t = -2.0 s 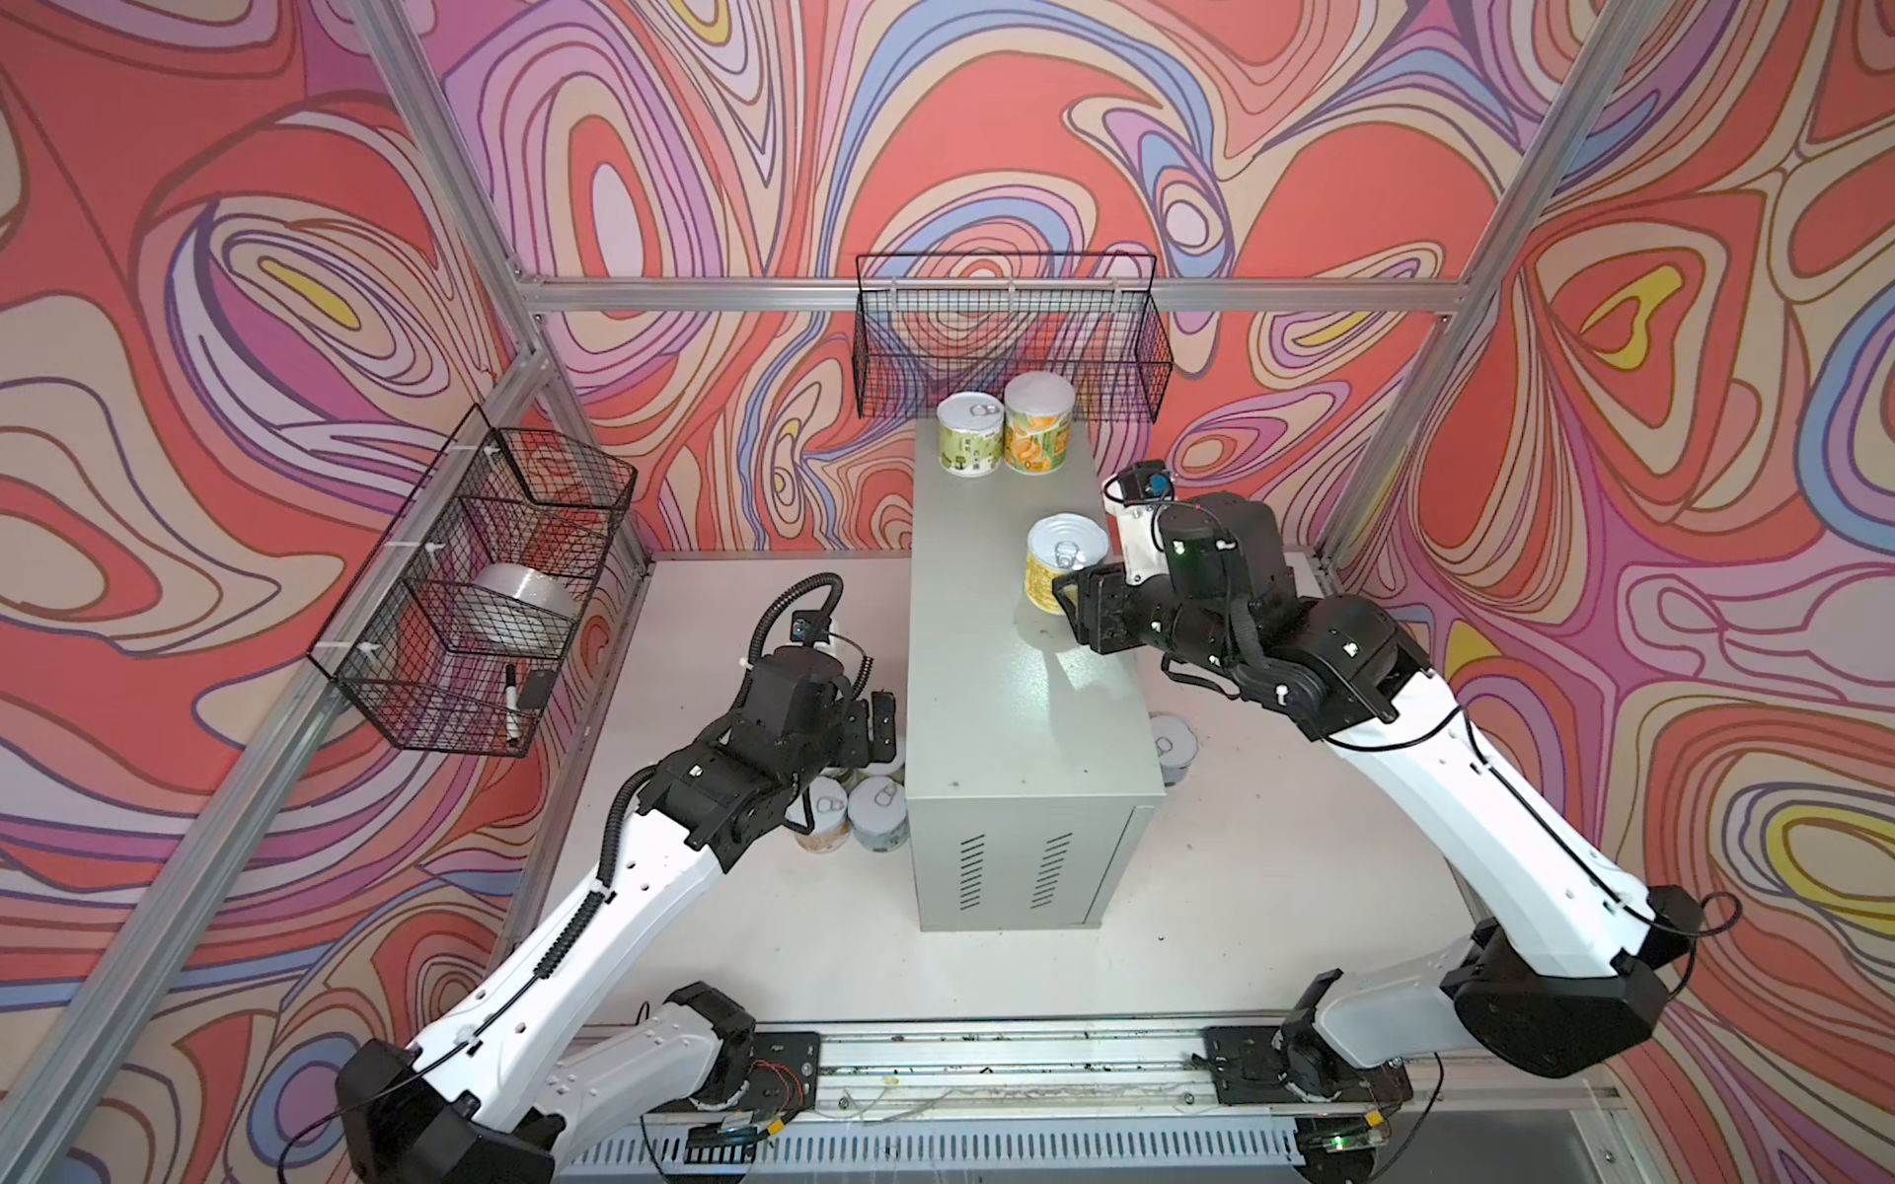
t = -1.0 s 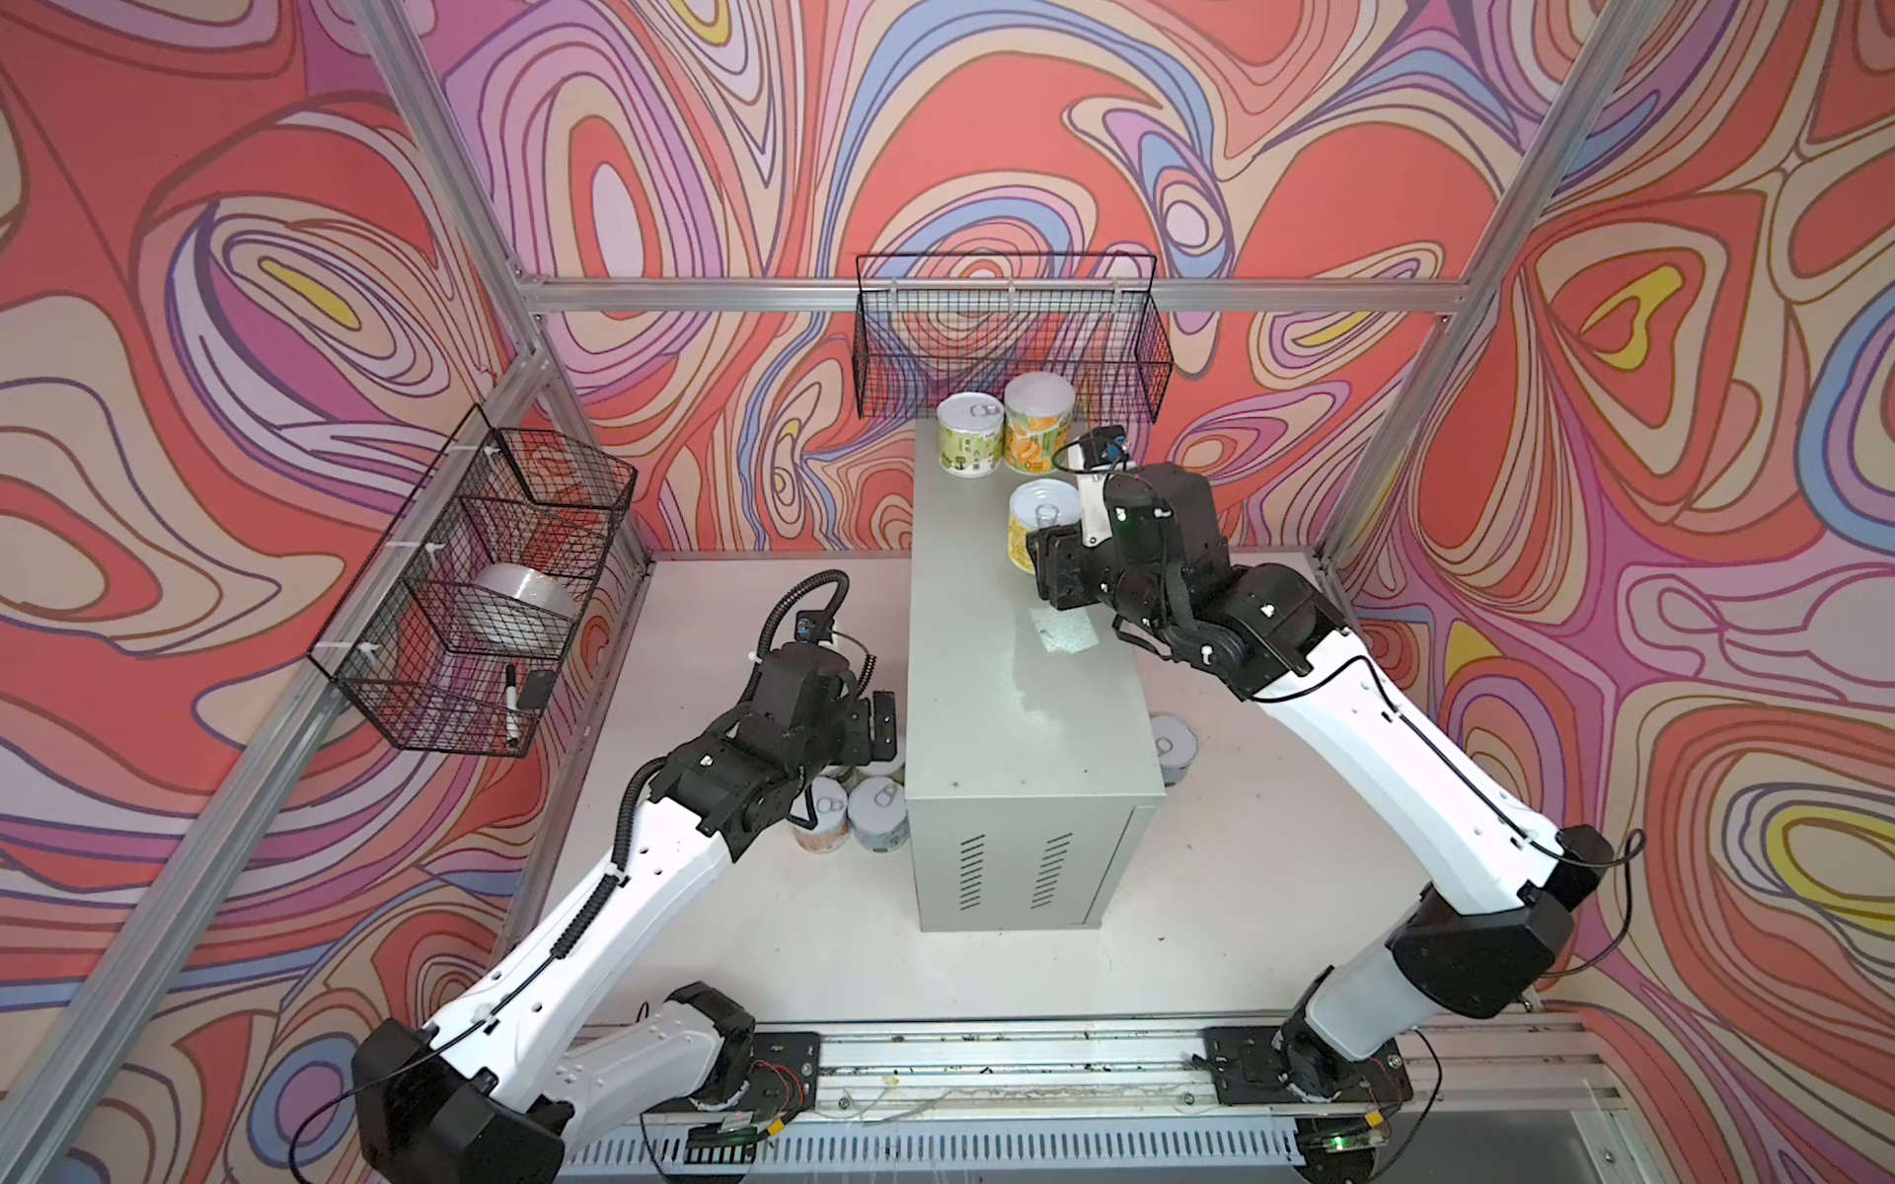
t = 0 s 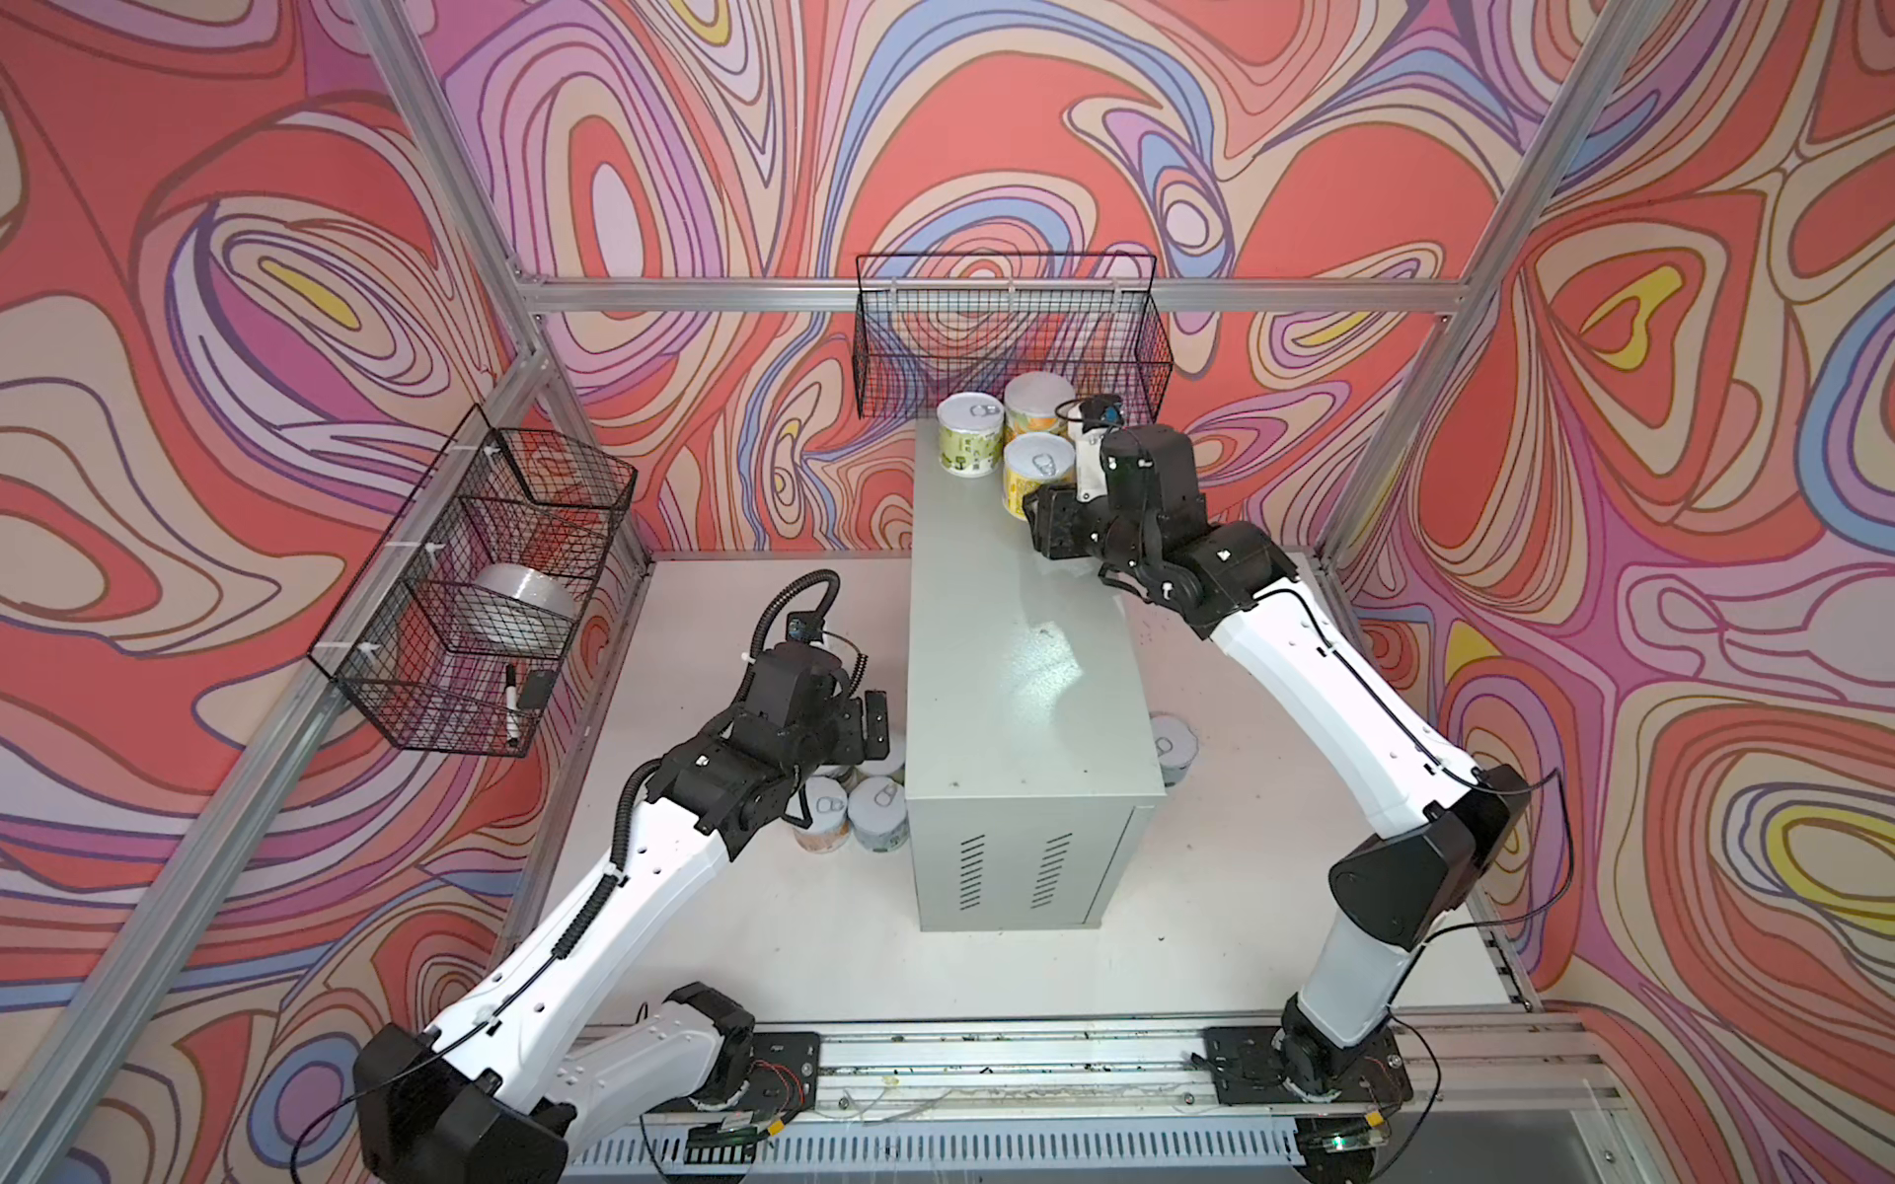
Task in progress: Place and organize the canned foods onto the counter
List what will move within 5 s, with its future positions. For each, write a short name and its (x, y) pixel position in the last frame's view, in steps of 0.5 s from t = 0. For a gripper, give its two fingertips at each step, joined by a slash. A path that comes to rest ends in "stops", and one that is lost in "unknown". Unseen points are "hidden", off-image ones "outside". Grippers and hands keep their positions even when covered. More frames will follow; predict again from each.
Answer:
robot's left gripper: (801, 705)/(881, 705) (802, 704)/(881, 703) (803, 704)/(882, 704) (802, 705)/(882, 705) (761, 753)/(844, 742) (757, 801)/(836, 785) (773, 794)/(846, 775) (763, 811)/(836, 790) (761, 828)/(833, 807) (773, 835)/(833, 813) (780, 844)/(835, 826)
robot's right gripper: (1026, 501)/(1066, 499) (1027, 492)/(1067, 491) (1037, 496)/(1078, 495) (1081, 493)/(1129, 492) (1190, 629)/(1246, 639) (1162, 665)/(1213, 678) (1162, 664)/(1212, 677) (1156, 671)/(1206, 683) stops

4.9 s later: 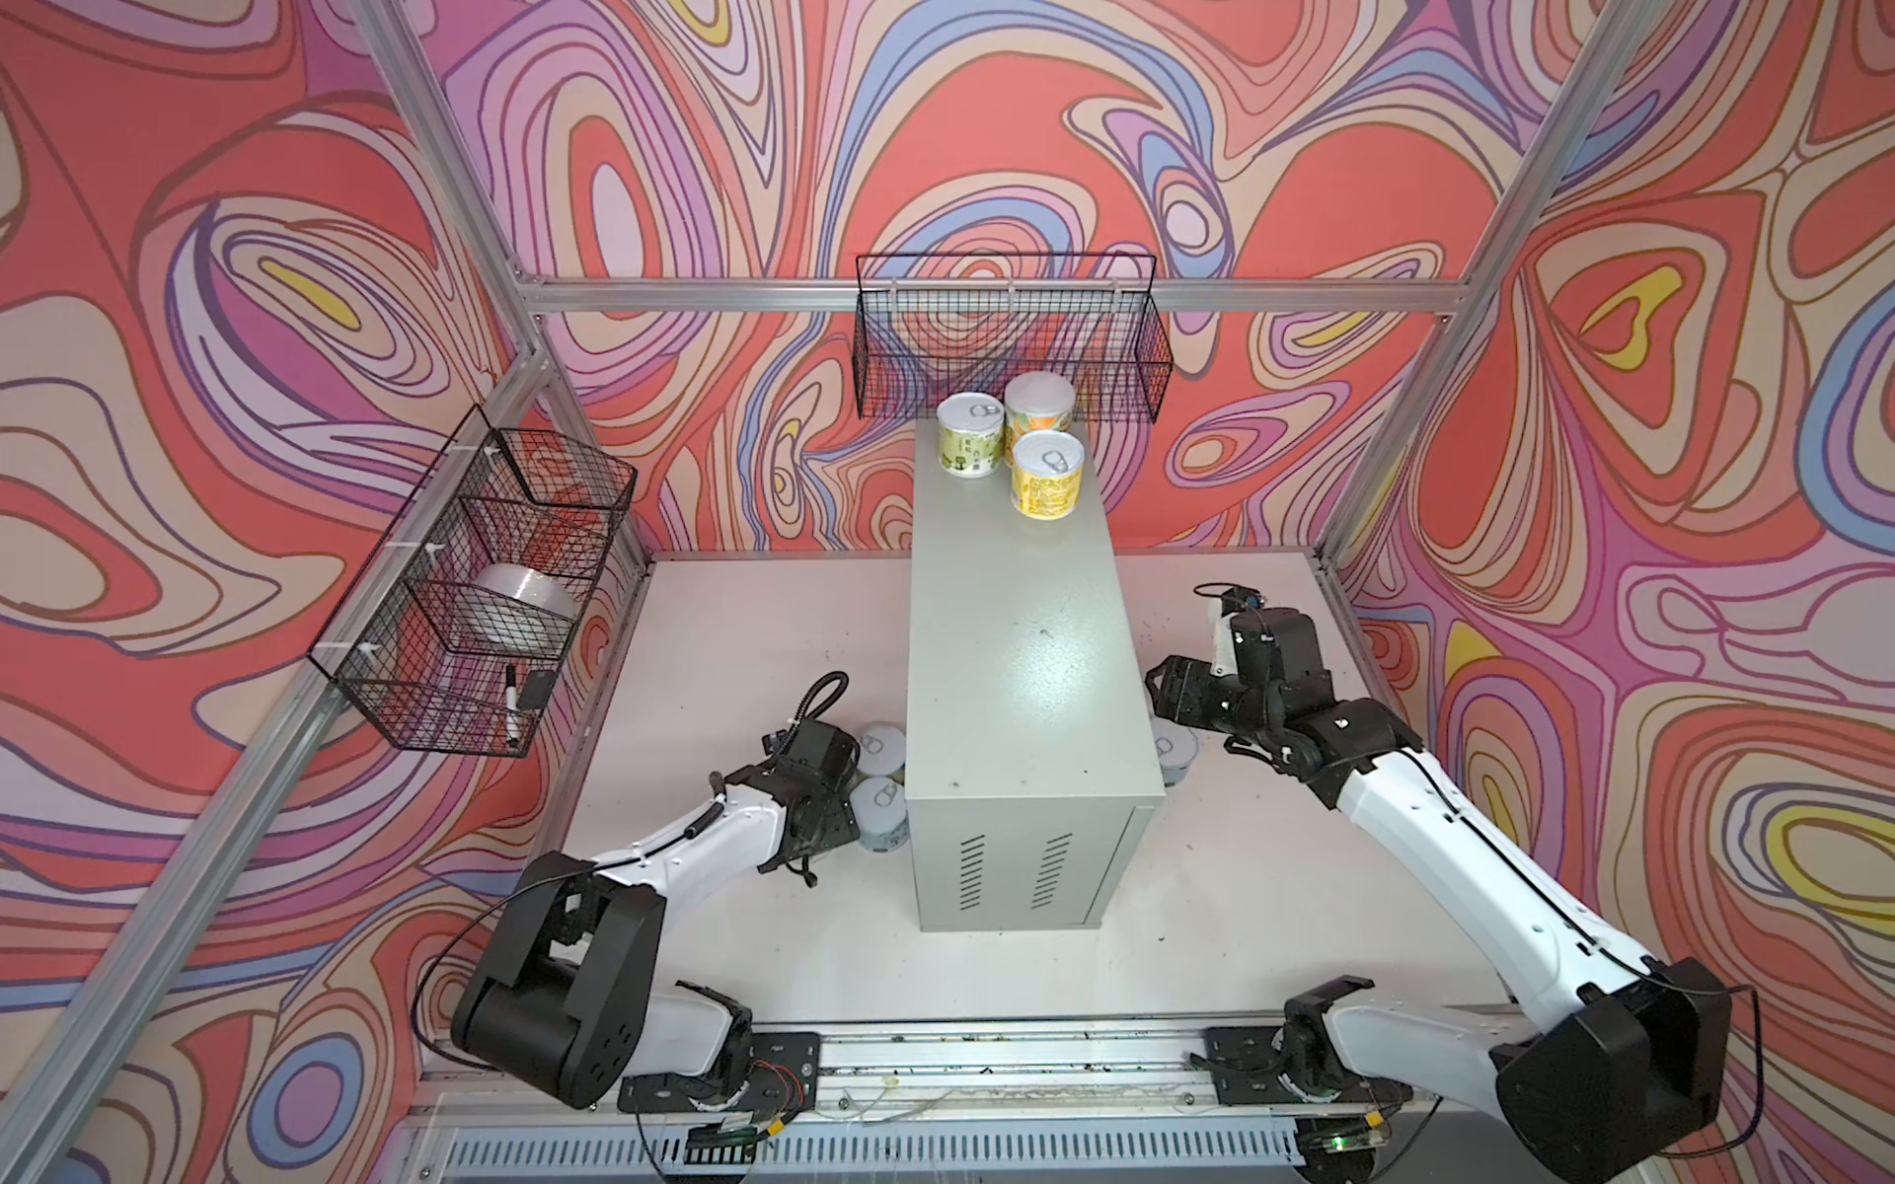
robot's left gripper: (779, 844)/(836, 824) (773, 840)/(827, 825) (781, 794)/(838, 784) (767, 705)/(836, 703) (815, 629)/(885, 643) (868, 589)/(938, 608) (917, 594)/(983, 615) (936, 580)/(1015, 606) (940, 588)/(1026, 621) (923, 613)/(995, 641) (932, 588)/(982, 607)
robot's right gripper: (1148, 678)/(1197, 688) (1147, 682)/(1196, 691) (1149, 683)/(1198, 692) (1158, 663)/(1209, 672) (1175, 645)/(1226, 655) (1182, 635)/(1235, 643) (1182, 634)/(1235, 643) (1181, 635)/(1233, 643) stops

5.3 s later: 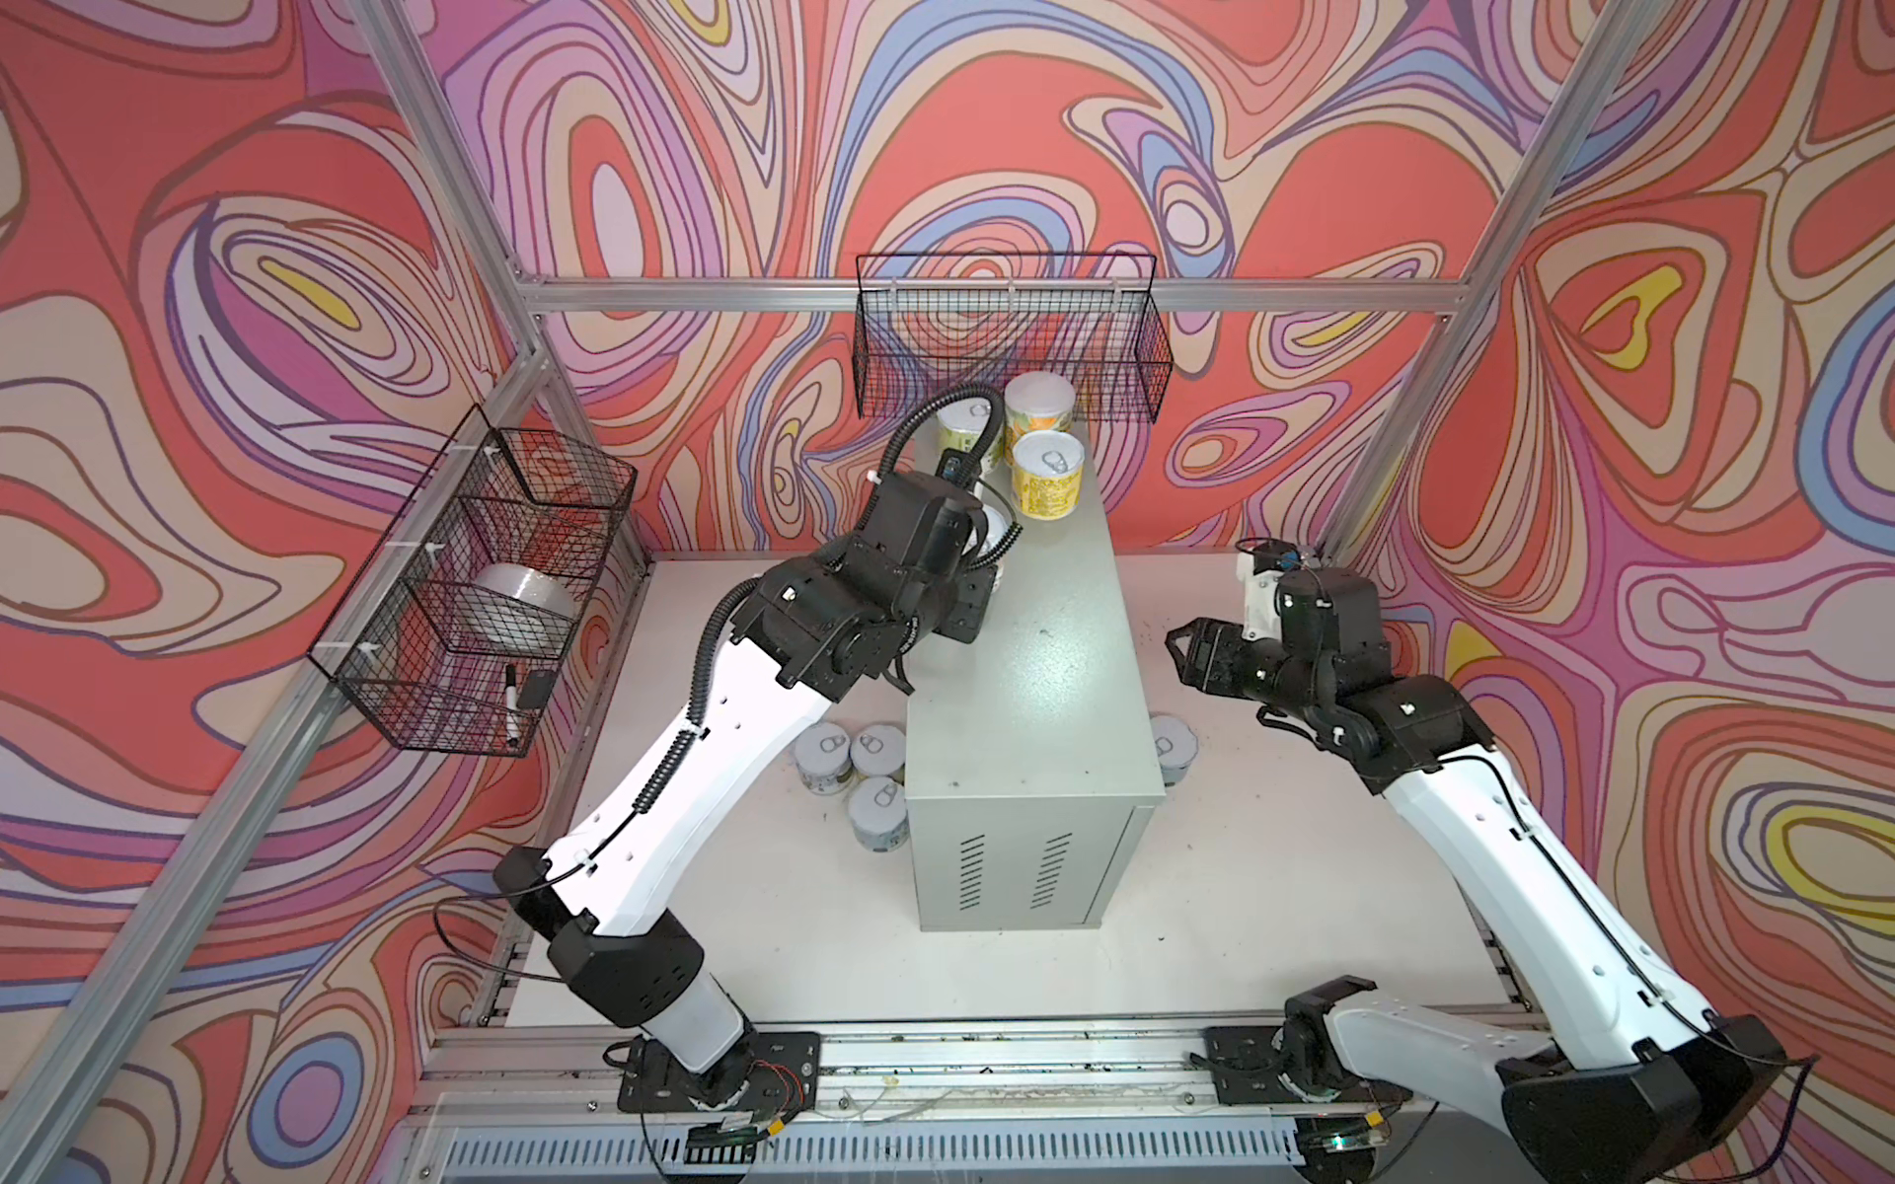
orange and white can: (977, 533) (973, 507) (973, 492) (974, 485) stops
robot's left gripper: (933, 562)/(982, 578) (936, 526)/(981, 537) (941, 505)/(986, 514) (944, 494)/(989, 501) (941, 493)/(986, 498) (939, 492)/(986, 497) (904, 516)/(989, 530) (786, 606)/(882, 617) (810, 740)/(891, 742) (823, 741)/(901, 742) (829, 736)/(906, 736)
robot's right gripper: (1169, 638)/(1216, 646) (1166, 636)/(1214, 644) (1166, 636)/(1213, 644) (1163, 637)/(1211, 644) (1163, 637)/(1211, 644) (1163, 635)/(1211, 643) (1164, 633)/(1218, 641) (1156, 711)/(1216, 722) (1120, 757)/(1177, 771) (1094, 783)/(1153, 792) (1091, 800)/(1147, 806)

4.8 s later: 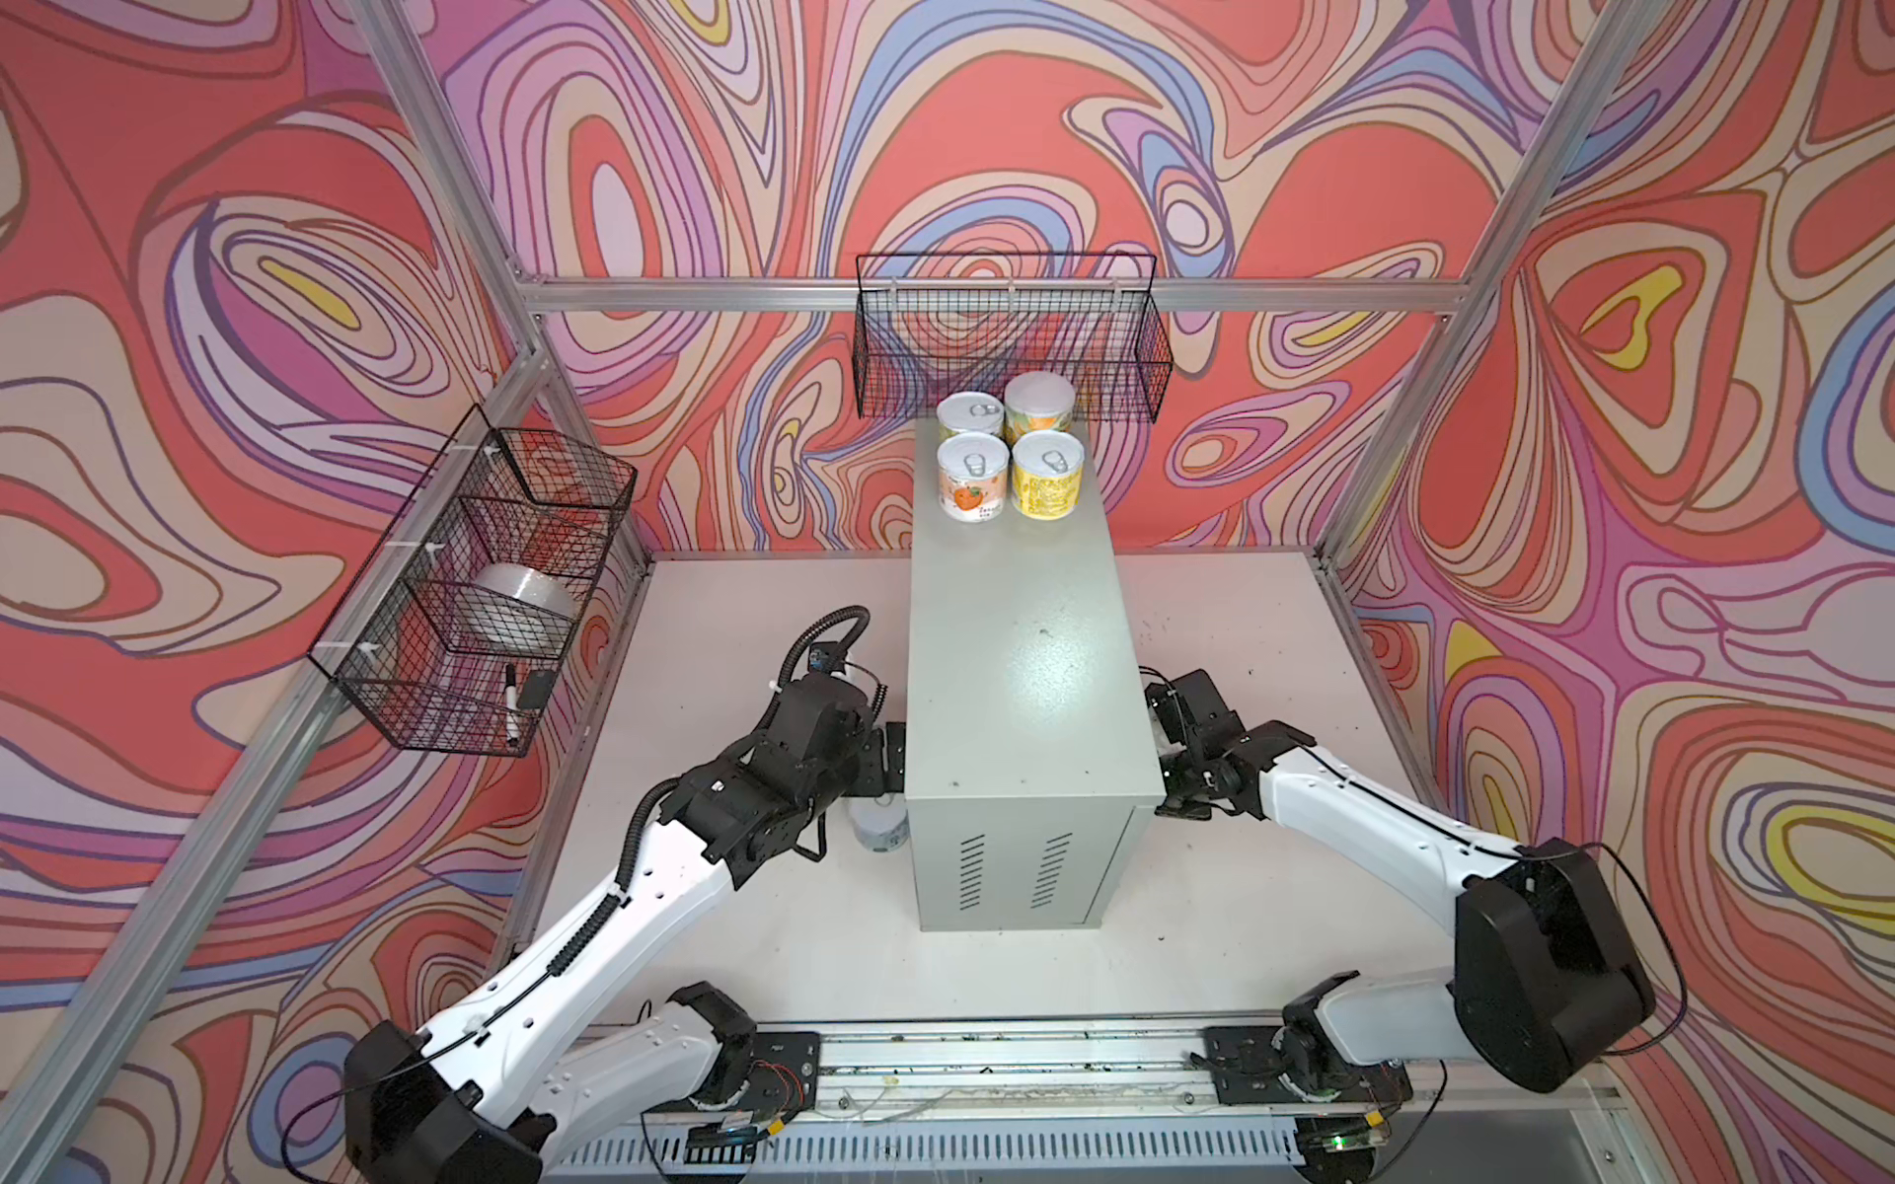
pink-label can: hidden hidden hidden hidden hidden hidden (1190, 734) (1190, 648) (1140, 619) (1085, 603) (1066, 601)
robot's right gripper: (1092, 791)/(1149, 799) (1095, 802)/(1152, 808) (1109, 790)/(1169, 797) (1103, 787)/(1161, 795) (1108, 788)/(1155, 794) (1123, 794)/(1174, 800) (1173, 709)/(1232, 714) (1178, 617)/(1239, 618) (1112, 599)/(1170, 595) (1047, 594)/(1107, 580) (1024, 594)/(1098, 573)

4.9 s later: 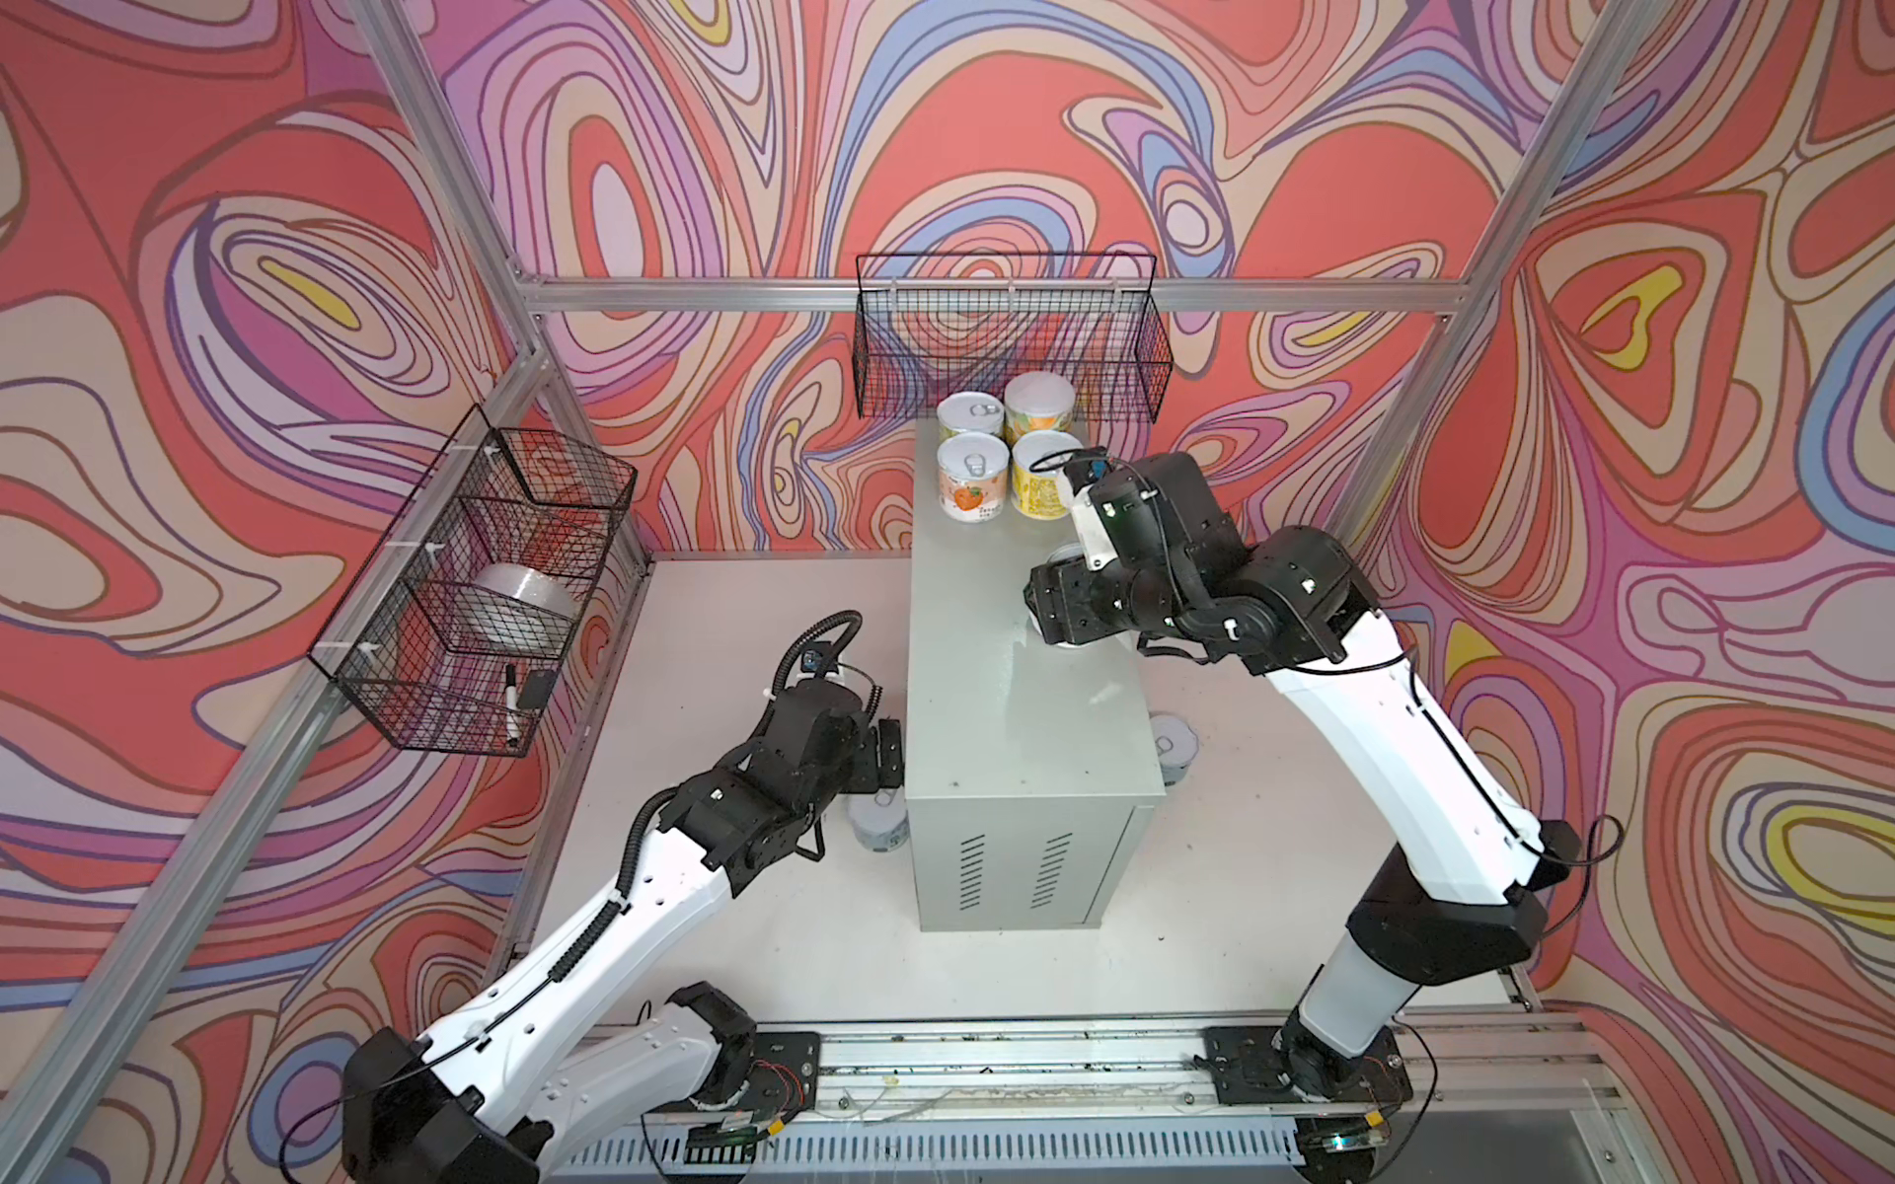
pink-label can: (1066, 601) (1066, 604) (1070, 600) (1071, 593) (1067, 571) (1063, 550) (1057, 528) stops
robot's left gripper: (818, 729)/(895, 730) (811, 728)/(890, 729) (808, 727)/(887, 728) (812, 729)/(889, 730) (817, 732)/(894, 734) (815, 731)/(891, 733) (812, 730)/(888, 732) (812, 730)/(887, 731) (803, 734)/(884, 735) (812, 780)/(890, 784) (839, 814)/(912, 813)
robot's right gripper: (1029, 596)/(1096, 577) (1024, 586)/(1101, 564) (1090, 622)/(1139, 609) (1071, 645)/(1120, 632) (1054, 609)/(1102, 597) (1044, 578)/(1088, 569) (1045, 567)/(1087, 559) (1043, 560)/(1083, 553) (1055, 561)/(1107, 553) (1113, 630)/(1177, 629) (1102, 619)/(1161, 626)

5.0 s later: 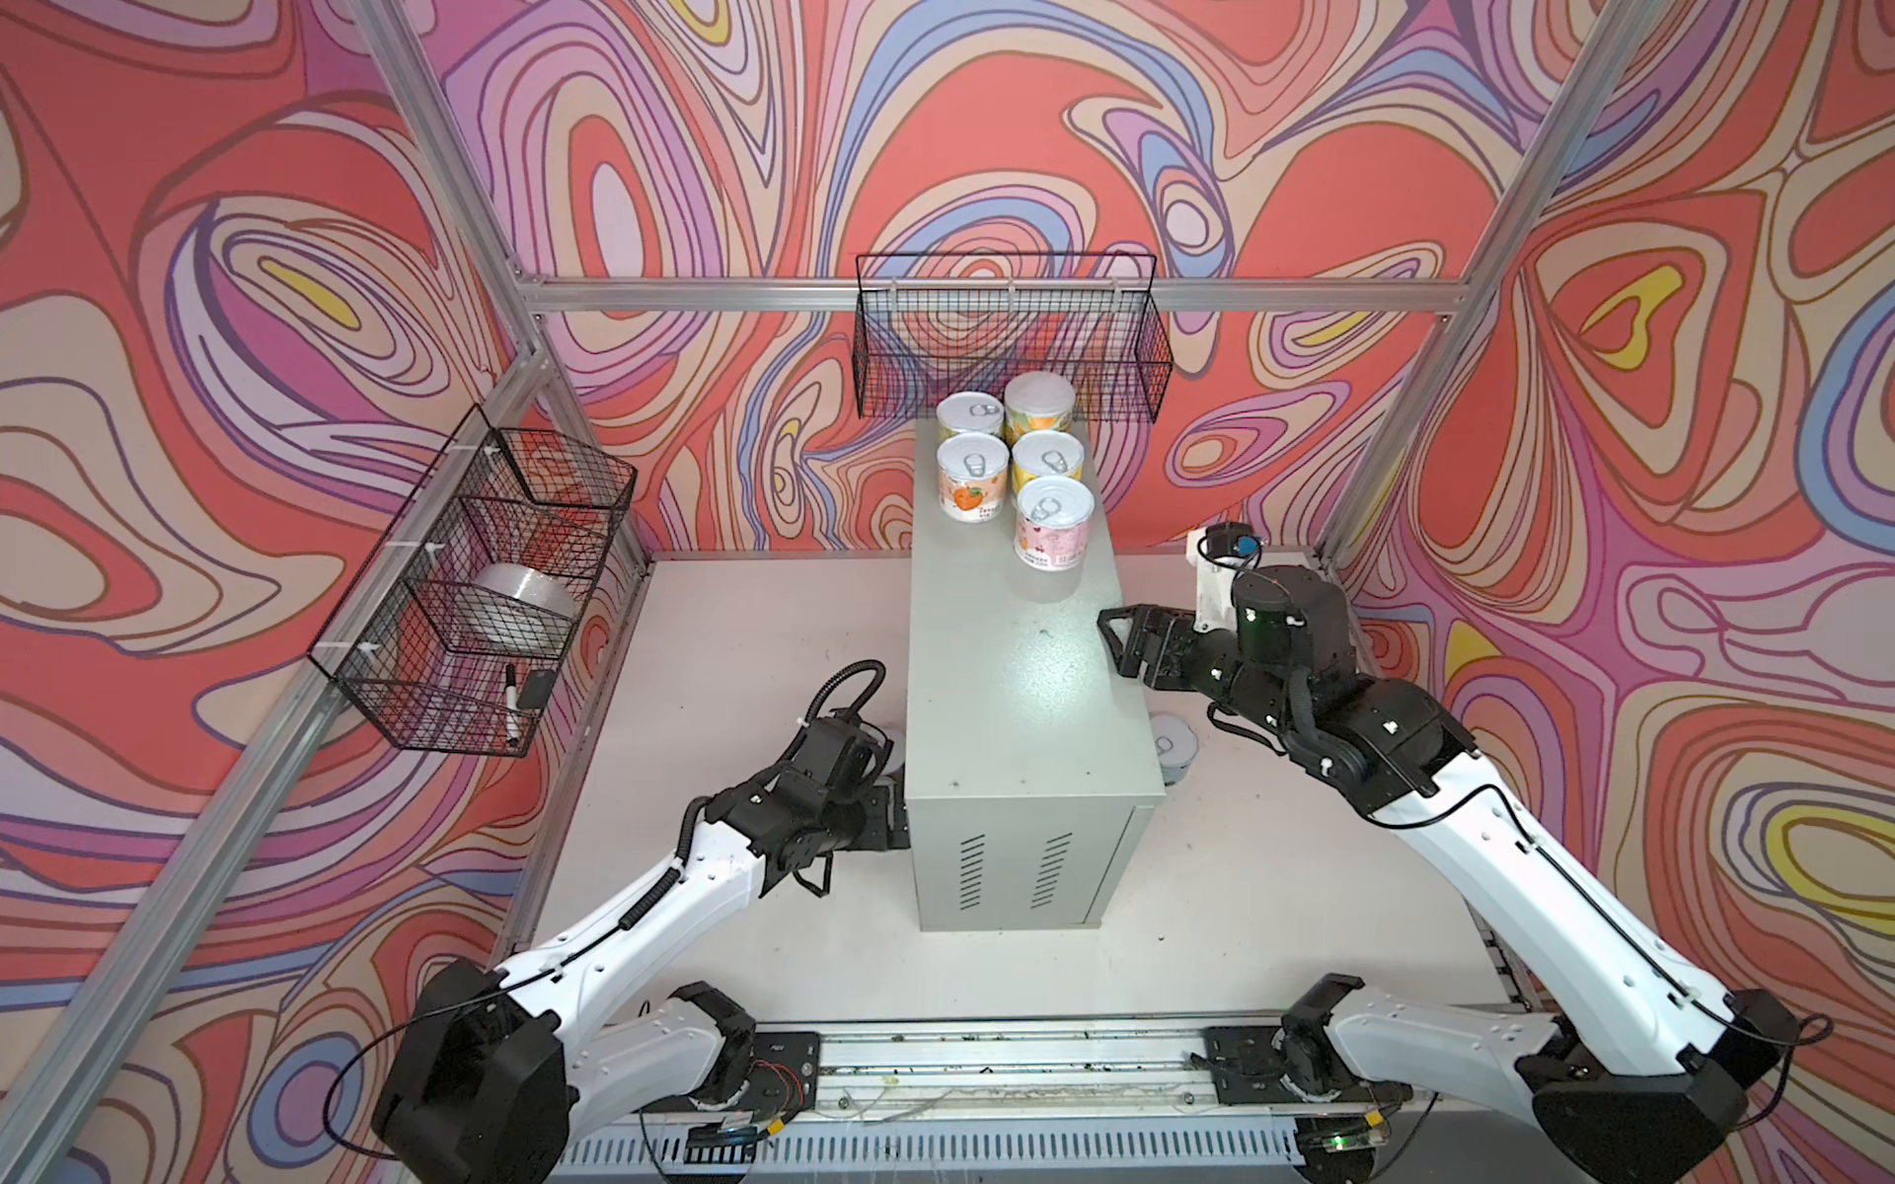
robot's left gripper: (839, 814)/(912, 813) (842, 813)/(912, 811) (844, 810)/(911, 808) (843, 813)/(906, 808) (834, 816)/(897, 811) (834, 812)/(886, 808) (828, 806)/(883, 802) (787, 700)/(853, 699) (814, 611)/(884, 617) (910, 552)/(978, 567) (924, 558)/(990, 574)
robot's right gripper: (1102, 619)/(1161, 626) (1170, 585)/(1238, 595) (1240, 643)/(1297, 672) (1219, 642)/(1270, 669) (1218, 640)/(1267, 667) (1212, 644)/(1260, 671) (1203, 653)/(1251, 678) (1200, 655)/(1246, 680) (1211, 635)/(1257, 660) stops

